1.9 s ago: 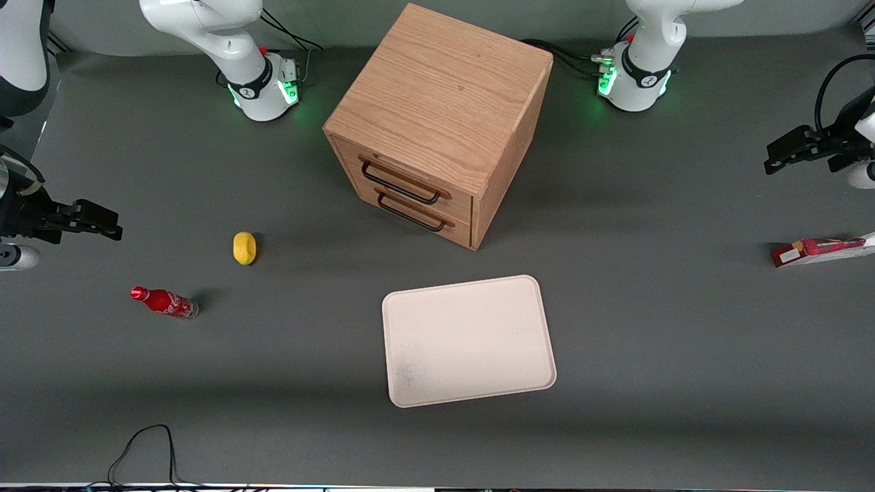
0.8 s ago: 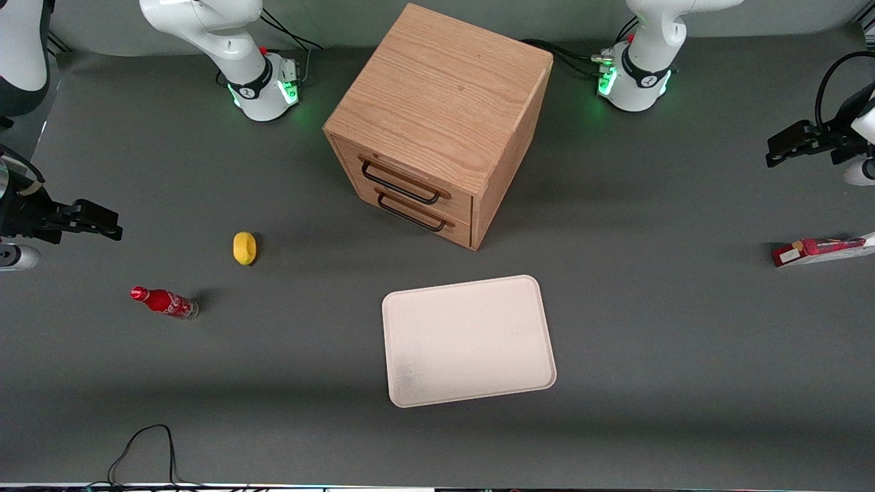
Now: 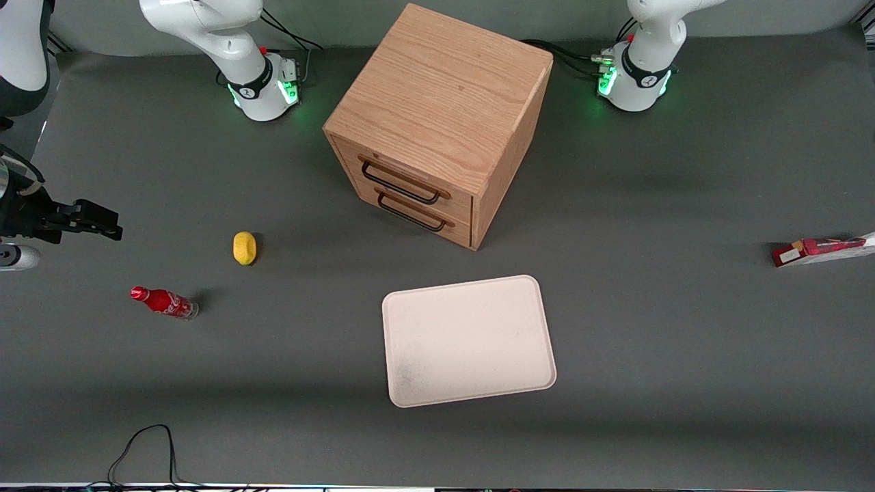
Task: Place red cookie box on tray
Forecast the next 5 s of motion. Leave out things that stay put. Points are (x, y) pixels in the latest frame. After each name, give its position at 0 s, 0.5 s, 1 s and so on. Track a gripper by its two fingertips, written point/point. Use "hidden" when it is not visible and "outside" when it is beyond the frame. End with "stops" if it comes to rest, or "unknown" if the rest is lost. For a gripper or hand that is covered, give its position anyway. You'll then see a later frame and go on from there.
red cookie box: (824, 250) (824, 250) (824, 250) (824, 250) (824, 250) (824, 250) (824, 250) (825, 251) (826, 251) (846, 248) (874, 238)
gripper: (874, 139)/outside outside outside outside (872, 183)/outside (847, 210)/(864, 245) (843, 229)/(857, 263) (836, 230)/(849, 263) (838, 246)/(841, 253) (860, 252)/(861, 253) outside

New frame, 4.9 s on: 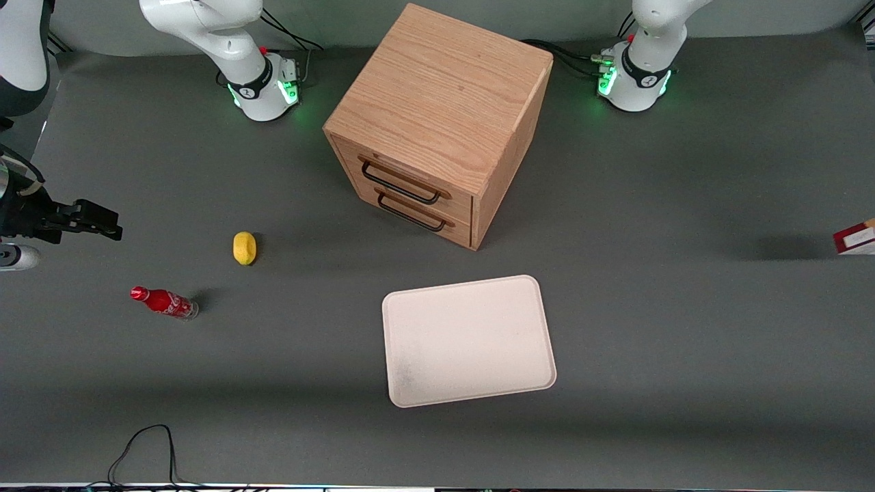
red cookie box: (874, 238) hidden (826, 230) (719, 228) (609, 261) (580, 284) (550, 308) (531, 323) (527, 326) stops
gripper: outside outside outside (739, 222)/(741, 223) (599, 251)/(600, 251) (543, 297)/(545, 297) (529, 318)/(530, 318) (531, 321)/(532, 321) (524, 328)/(525, 327) (515, 334)/(544, 328) (535, 327)/(576, 320)

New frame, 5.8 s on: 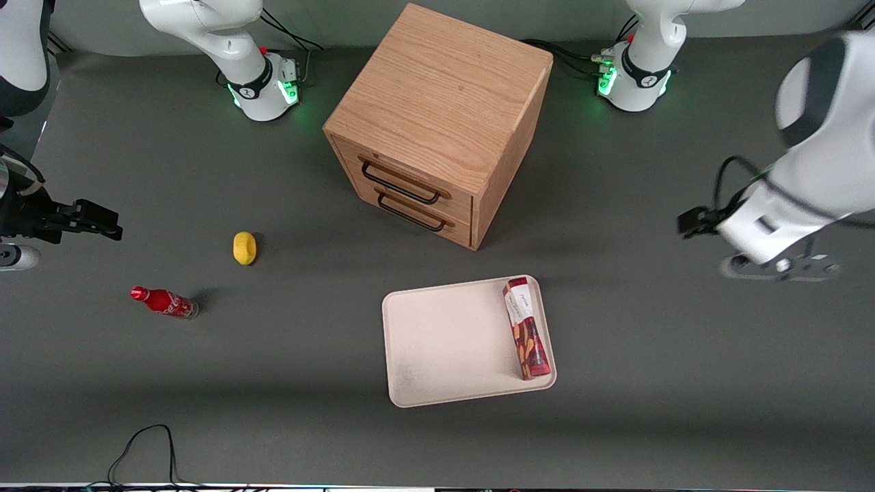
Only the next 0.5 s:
gripper: (683, 236)/(739, 238) (741, 186)/(801, 185)

